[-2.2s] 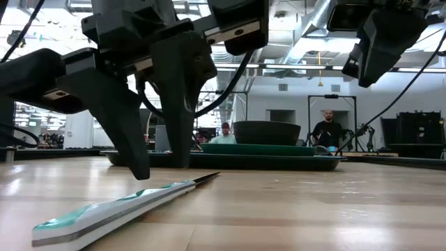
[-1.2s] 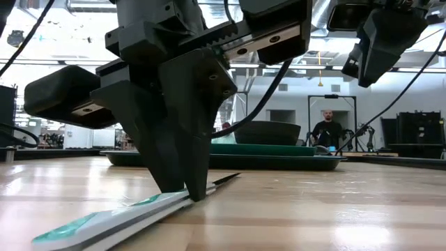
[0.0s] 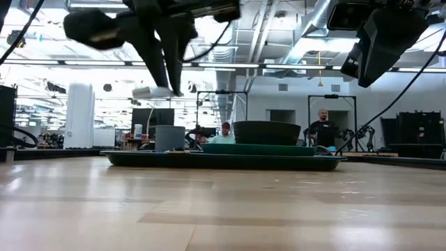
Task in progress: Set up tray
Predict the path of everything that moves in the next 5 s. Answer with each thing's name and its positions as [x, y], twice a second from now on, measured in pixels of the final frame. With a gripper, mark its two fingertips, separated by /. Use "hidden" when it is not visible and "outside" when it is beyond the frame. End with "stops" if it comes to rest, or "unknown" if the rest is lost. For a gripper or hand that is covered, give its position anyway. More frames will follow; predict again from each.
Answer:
knife with teal and white handle: [156, 93] [162, 106] [168, 120] [173, 133] [173, 149] stops
robot's left gripper: [169, 99]/[170, 99] [179, 96]/[180, 96] [183, 108]/[184, 108] [176, 136]/[176, 136] [171, 150]/[172, 150] [171, 155]/[178, 154] [175, 149]/[181, 147] [216, 63]/[221, 60] [229, 1]/outside outside outside
robot's right gripper: [369, 80]/[364, 86] [370, 81]/[365, 86] [375, 85]/[370, 90] [375, 86]/[370, 91] [375, 85]/[370, 91] [375, 86]/[370, 91] [375, 85]/[370, 90] outside outside outside [385, 12]/[377, 18]

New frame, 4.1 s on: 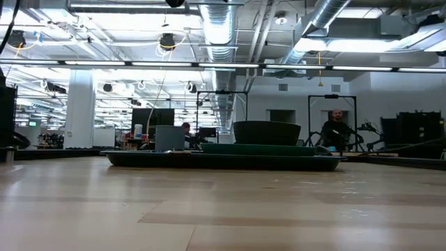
robot's left gripper: [229, 1]/outside outside outside outside outside outside outside outside [94, 13]/[87, 6] [110, 68]/[107, 63] [114, 75]/[111, 72]
robot's right gripper: outside outside [369, 39]/[363, 44] [358, 57]/[354, 61] stops

